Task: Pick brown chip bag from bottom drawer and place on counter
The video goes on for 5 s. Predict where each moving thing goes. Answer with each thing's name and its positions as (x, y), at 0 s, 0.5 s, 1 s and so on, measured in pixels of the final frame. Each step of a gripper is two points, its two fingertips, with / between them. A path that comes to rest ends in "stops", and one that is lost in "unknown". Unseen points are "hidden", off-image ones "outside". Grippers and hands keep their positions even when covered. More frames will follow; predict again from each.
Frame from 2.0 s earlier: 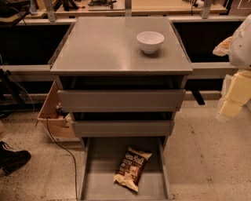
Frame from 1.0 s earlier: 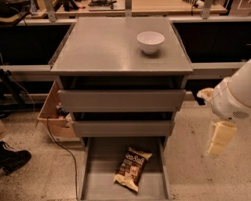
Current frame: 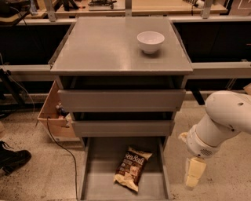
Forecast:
robot gripper with yellow fingers: (179, 137)/(189, 188) (176, 140)/(185, 190) (166, 143)/(172, 190) (155, 146)/(161, 188) (146, 149)/(152, 186) (140, 151)/(145, 186) (137, 151)/(141, 186) (133, 151)/(137, 184) (129, 150)/(133, 181) (130, 151)/(134, 181) (132, 152)/(138, 182)

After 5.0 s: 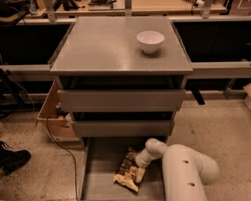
brown chip bag: (132, 168) (131, 169) (130, 171) (130, 173) (131, 170) (138, 166) (147, 155) (150, 150) (148, 149) (142, 147) (130, 142)
robot gripper with yellow fingers: (132, 152)/(138, 182) (133, 154)/(138, 181) (133, 158)/(137, 179) (131, 163)/(135, 177) (133, 161)/(137, 174) (140, 157)/(144, 170) (151, 145)/(155, 160) (155, 140)/(157, 155) (154, 138)/(156, 155) (149, 134)/(152, 154) (138, 127)/(142, 150)

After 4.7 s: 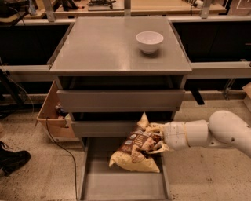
brown chip bag: (136, 146) (126, 141) (117, 132) (108, 117) (99, 88) (98, 83) (95, 74) (90, 65) (85, 58) (87, 45) (92, 39)
robot gripper with yellow fingers: (145, 131)/(148, 153) (135, 124)/(139, 149) (125, 115)/(131, 141) (115, 99)/(122, 126) (106, 68)/(113, 96) (104, 64)/(112, 92) (100, 57)/(106, 83) (94, 49)/(100, 73) (87, 42)/(93, 65) (87, 30)/(94, 50) (92, 25)/(98, 45)

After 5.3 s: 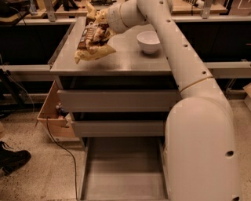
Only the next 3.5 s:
brown chip bag: (95, 36) (95, 42) (100, 49) stops
robot gripper with yellow fingers: (95, 22)/(101, 41) (91, 20)/(101, 46) (87, 5)/(108, 52) (106, 0)/(122, 48) (130, 0)/(145, 38) (139, 0)/(152, 36) (149, 0)/(162, 35) (175, 0)/(185, 28)

